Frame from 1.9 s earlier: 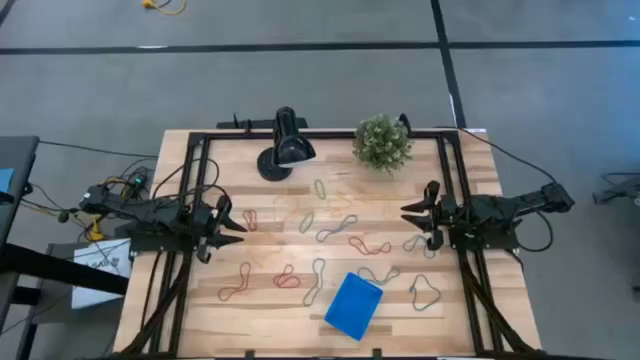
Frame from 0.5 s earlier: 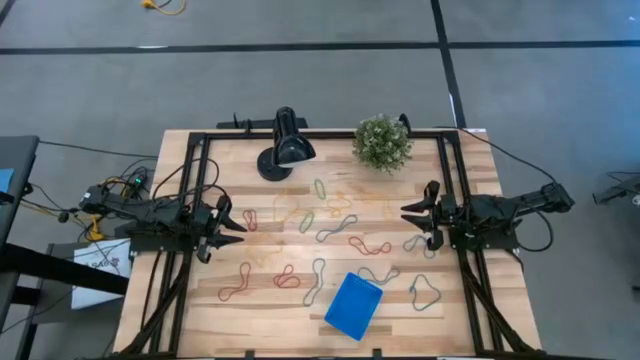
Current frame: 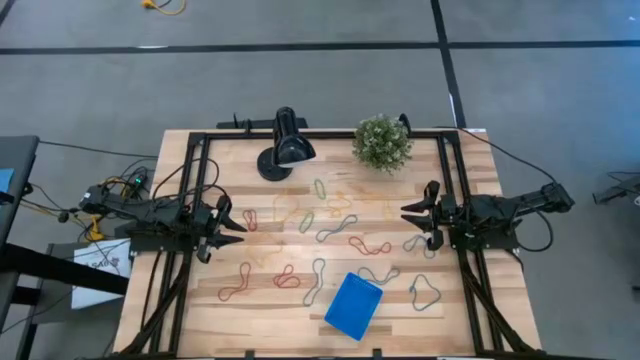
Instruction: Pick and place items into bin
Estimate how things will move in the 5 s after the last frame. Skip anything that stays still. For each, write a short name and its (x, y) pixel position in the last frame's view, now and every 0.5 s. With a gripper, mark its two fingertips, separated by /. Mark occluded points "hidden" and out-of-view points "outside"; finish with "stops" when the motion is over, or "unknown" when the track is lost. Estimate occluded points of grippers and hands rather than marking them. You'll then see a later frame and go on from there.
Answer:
robot's left gripper: (247, 233)/(244, 240) (247, 233)/(244, 240) (247, 233)/(244, 240) (247, 233)/(244, 240) (247, 233)/(244, 240) (246, 233)/(244, 240) (246, 231)/(244, 239) (247, 228)/(245, 236) (237, 210)/(236, 219) (237, 197)/(237, 206) (242, 194)/(243, 202)

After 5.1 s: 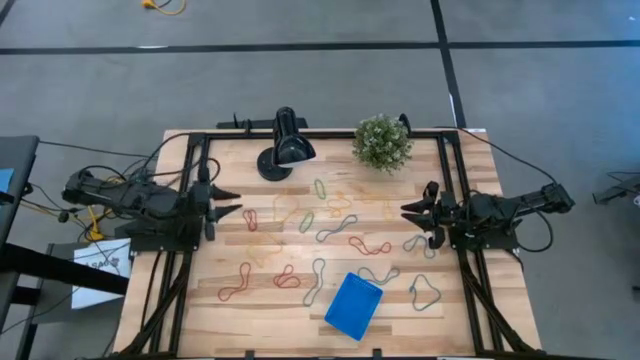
yellow rubber band: (265, 248) (265, 248) (265, 248) (265, 248) (265, 248) (267, 248) (293, 246) (314, 251) (337, 271) (345, 281) (350, 285)
robot's left gripper: (242, 200)/(243, 207) (260, 221)/(260, 228) (266, 227)/(265, 234) (271, 233)/(268, 239) (273, 229)/(271, 236) (271, 238)/(271, 238) (301, 231)/(301, 231) (317, 243)/(317, 243) (344, 271)/(344, 271) (348, 277)/(348, 277) (348, 278)/(348, 278)

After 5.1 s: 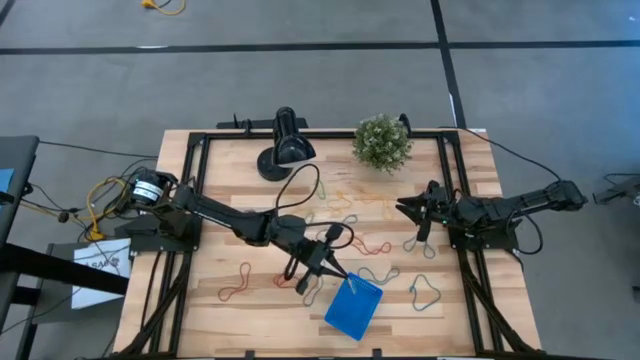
yellow rubber band: (351, 286) (355, 291) (356, 292) (360, 296) stops
robot's left gripper: (349, 278)/(349, 278) (356, 281)/(356, 281) (355, 279)/(354, 280) (360, 263)/(357, 271) (306, 183)/(307, 189) (246, 158)/(248, 161) (250, 168)/(252, 172) stops
robot's right gripper: (396, 205)/(397, 200) (396, 205)/(397, 200) (396, 205)/(397, 200) (395, 210)/(396, 205) (397, 199)/(398, 194) (363, 202)/(365, 196) (376, 216)/(380, 211) (382, 224)/(385, 219) (384, 215)/(387, 211) (385, 221)/(389, 217) (386, 215)/(387, 215)

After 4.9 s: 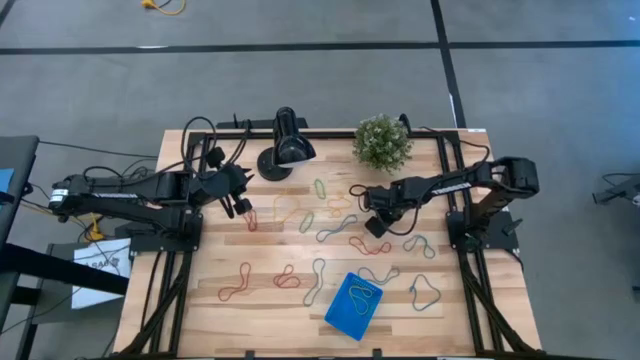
yellow rubber band: (374, 202) (364, 212) (352, 253) (351, 292) (352, 298) stops
robot's right gripper: (386, 216)/(387, 215) (371, 217)/(371, 217) (349, 265)/(349, 265) (356, 297)/(356, 297) (356, 297)/(356, 297) (355, 296)/(356, 294) (351, 291)/(353, 285) (335, 236)/(337, 230) (339, 206)/(342, 201) (333, 208)/(336, 204) (333, 214)/(335, 210)

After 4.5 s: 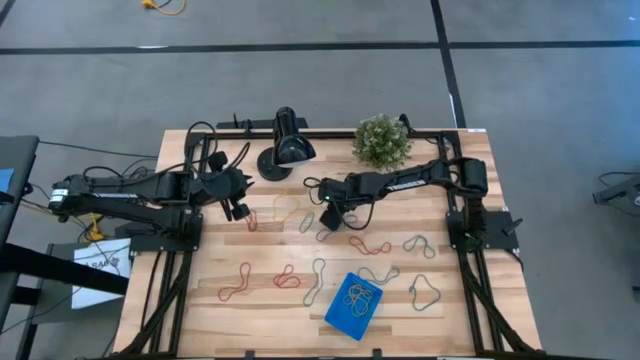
yellow rubber band: hidden hidden hidden hidden (331, 207) (338, 237) (345, 268) (352, 298) stops
robot's right gripper: (333, 208)/(336, 204) (333, 214)/(335, 210) (334, 211)/(335, 208) (332, 210)/(332, 209) (334, 204)/(334, 204) (352, 246)/(352, 246) (350, 279)/(350, 279) (352, 291)/(352, 291) (359, 295)/(360, 291) (360, 304)/(362, 298) (355, 290)/(355, 283)

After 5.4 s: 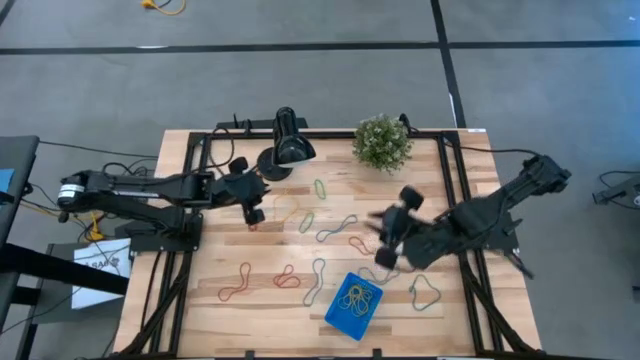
robot's left gripper: (270, 185)/(271, 189) (284, 201)/(284, 205) (275, 180)/(276, 181) (268, 154)/(268, 154) (262, 154)/(262, 154) (260, 191)/(260, 191) (269, 218)/(269, 220) (280, 218)/(280, 226) (284, 215)/(285, 223) stops
robot's right gripper: (365, 219)/(368, 212) (369, 193)/(373, 188) (362, 202)/(366, 196) (342, 155)/(345, 152) (331, 148)/(331, 147) (330, 163)/(330, 163) (325, 203)/(325, 203) (326, 220)/(326, 220) stops

